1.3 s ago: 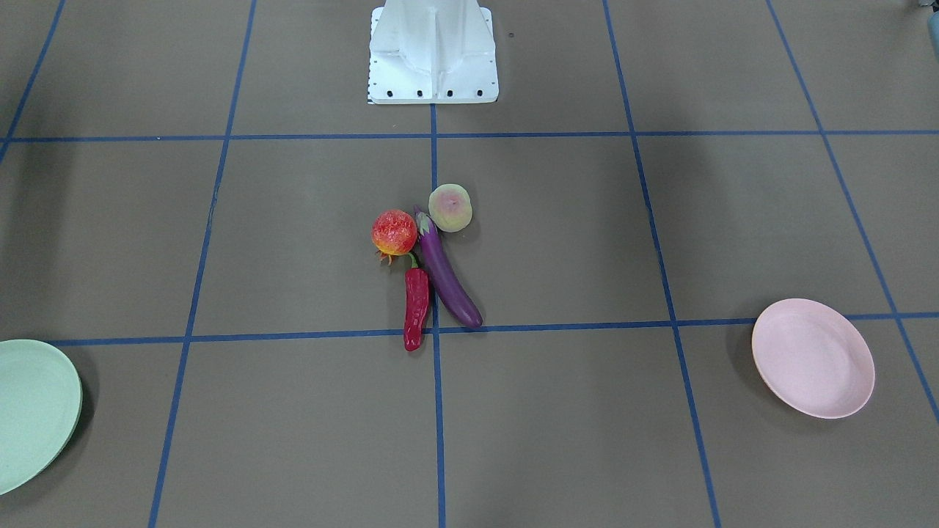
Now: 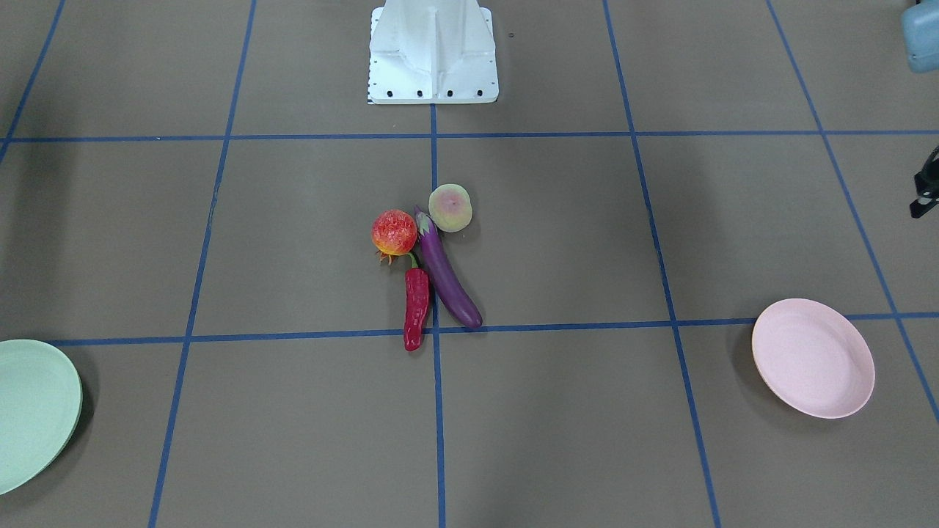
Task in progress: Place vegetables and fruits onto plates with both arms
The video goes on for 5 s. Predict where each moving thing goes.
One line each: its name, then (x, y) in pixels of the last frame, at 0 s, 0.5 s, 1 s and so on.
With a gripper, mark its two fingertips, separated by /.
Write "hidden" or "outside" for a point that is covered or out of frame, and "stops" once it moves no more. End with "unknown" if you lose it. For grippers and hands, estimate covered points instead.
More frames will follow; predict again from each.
purple eggplant: (446, 274) (446, 274) (446, 274) (446, 274) (446, 274) (446, 274) (453, 278) (476, 291) (568, 341) (685, 371) (814, 388)
robot's left gripper: outside/(907, 216) (795, 253)/(730, 248) (609, 254)/(552, 265) (513, 282)/(462, 302) (481, 291)/(433, 311) (476, 292)/(437, 308) (472, 299)/(451, 308) (506, 319)/(486, 331) (605, 374)/(585, 392) (756, 419)/(735, 436) (859, 432)/(833, 445)
robot's right gripper: outside outside outside outside outside outside outside outside outside (69, 249)/(2, 264) (254, 262)/(189, 266)

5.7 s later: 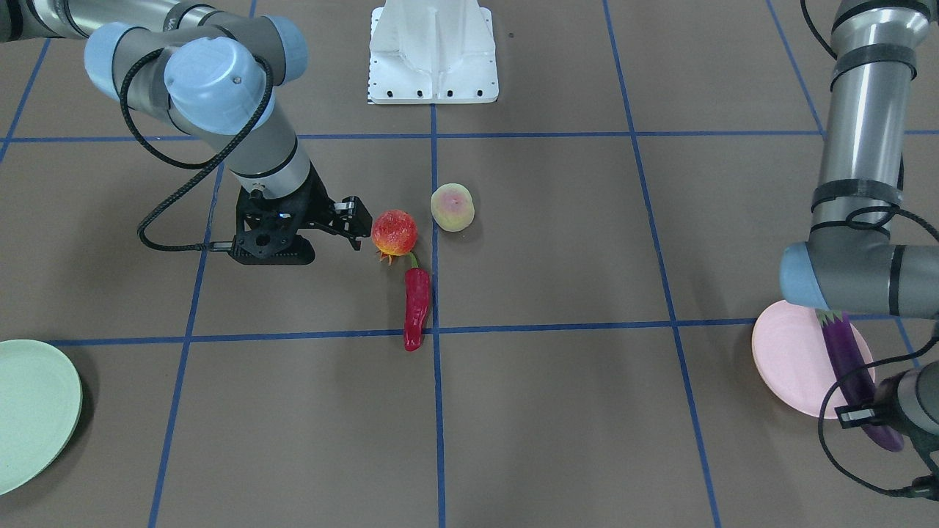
purple eggplant: (854, 375) (815, 340) (804, 337) (794, 334) stops
red pomegranate: (393, 233) (393, 233) (393, 233) (393, 233) (387, 233) (376, 233) (366, 233) (292, 266) (158, 324) (45, 375) (24, 398)
robot's left gripper: (878, 411)/(850, 416) (834, 377)/(808, 379) (884, 375)/(820, 380) outside/(878, 393) outside/(890, 397) outside/(885, 399) (882, 391)/(809, 392) (648, 343)/(585, 346) (496, 297)/(436, 298) (463, 296)/(407, 294) (453, 294)/(399, 290)
robot's right gripper: (357, 246)/(298, 246) (381, 234)/(323, 234) (408, 232)/(350, 231) (418, 242)/(364, 242) (419, 244)/(367, 243) (418, 238)/(376, 238) (401, 232)/(354, 230) (335, 264)/(282, 260) (176, 325)/(108, 329) (73, 384)/outside (32, 411)/outside

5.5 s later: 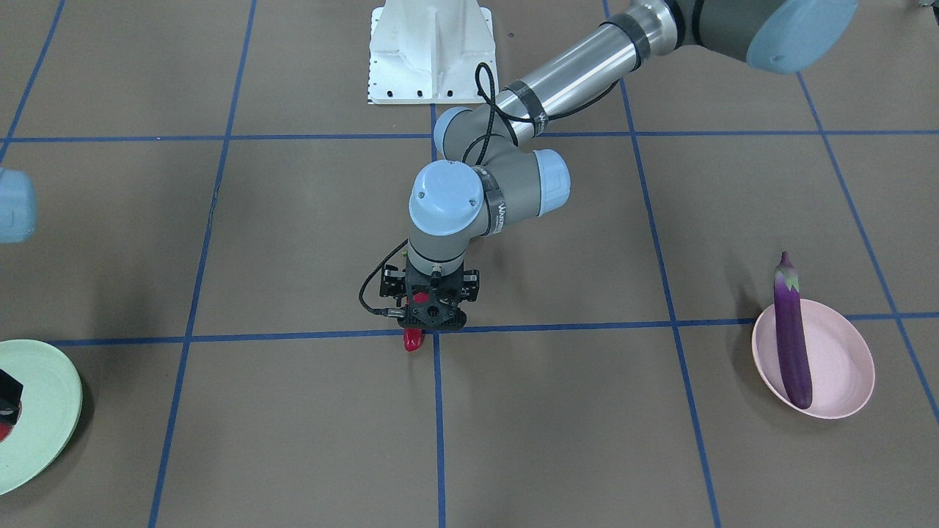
red pomegranate: (2, 422) hidden hidden hidden (19, 396) stops
red chili pepper: (417, 304) (413, 306) (426, 316) (472, 339) (518, 363) (640, 376) (806, 383) (817, 369) (823, 355) (831, 346) (840, 351)
robot's left gripper: (447, 304)/(398, 301) (432, 304)/(400, 301) (422, 311)/(404, 310) (458, 332)/(437, 332) (512, 358)/(489, 359) (660, 373)/(634, 372) (879, 382)/(849, 380) (937, 361)/(912, 362) (861, 352)/(840, 352) (844, 346)/(824, 347) (854, 351)/(832, 352)
robot's right gripper: (9, 419)/outside outside outside (12, 403)/outside (48, 389)/outside (66, 380)/outside (122, 336)/(52, 345) (251, 259)/(187, 262) (338, 208)/(278, 208) (386, 169)/(325, 167) (416, 155)/(358, 154)

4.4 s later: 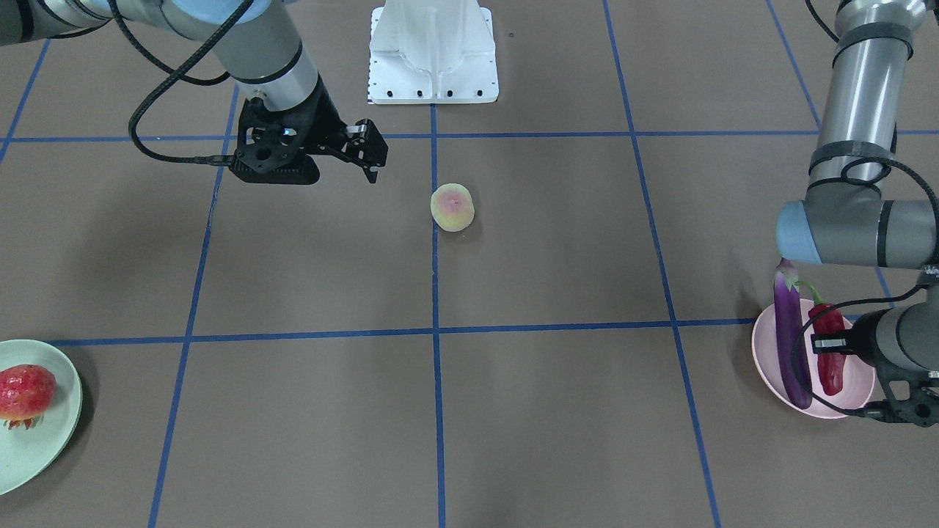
pale yellow-pink peach: (452, 207) (452, 207) (452, 207) (452, 207) (452, 207) (452, 207) (452, 207) (453, 208) (440, 209) (419, 211) (271, 252)
robot's left gripper: (840, 345)/(821, 345) (852, 351)/(832, 351) (885, 354)/(828, 356) (916, 359)/(851, 363) (921, 360)/(856, 364) (922, 360)/(856, 364) (932, 361)/(866, 366) outside/(923, 346) outside outside outside
robot's right gripper: (375, 179)/(314, 176) (410, 157)/(350, 156) (435, 153)/(380, 153) (472, 168)/(419, 170) (481, 190)/(430, 192) (480, 203)/(431, 205) (476, 206)/(427, 207) (476, 206)/(428, 207) (473, 211)/(432, 212) (446, 206)/(398, 209) (327, 235)/(272, 242)

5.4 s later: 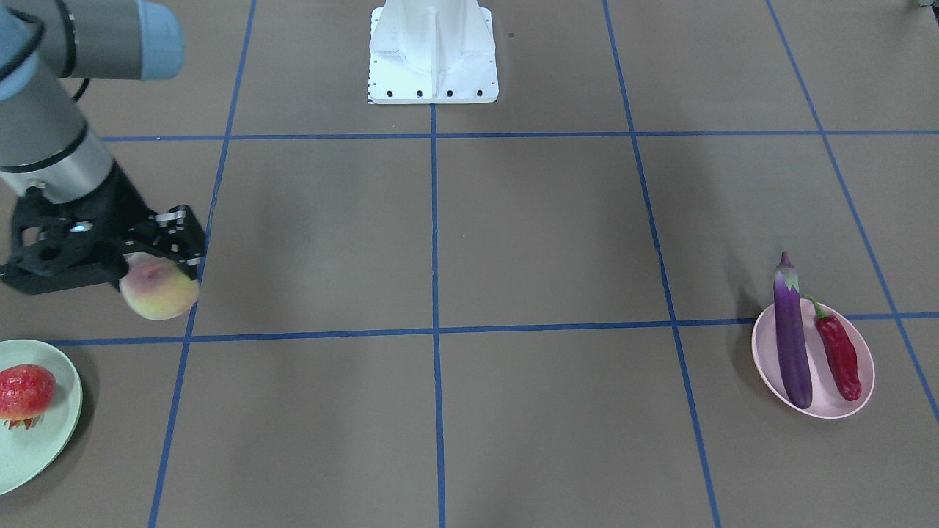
pale yellow-pink peach: (159, 283) hidden hidden hidden hidden hidden hidden hidden (0, 418) stops
robot's right gripper: (189, 277)/(125, 288) (6, 346)/outside outside outside outside outside outside outside outside outside outside

